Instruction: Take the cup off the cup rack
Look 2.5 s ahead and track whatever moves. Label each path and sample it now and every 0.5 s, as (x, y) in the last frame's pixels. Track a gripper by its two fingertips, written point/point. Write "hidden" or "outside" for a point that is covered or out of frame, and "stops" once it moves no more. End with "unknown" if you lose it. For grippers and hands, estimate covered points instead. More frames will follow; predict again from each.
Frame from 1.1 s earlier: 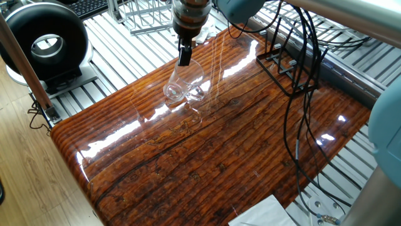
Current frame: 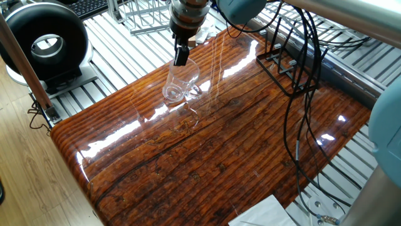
clear glass cup: (182, 80) (171, 78) stops
gripper: (178, 64)/(177, 39) (179, 64)/(178, 40) (183, 62)/(181, 37) (200, 47)/(197, 28) (231, 24)/(231, 23) (248, 31)/(248, 30)

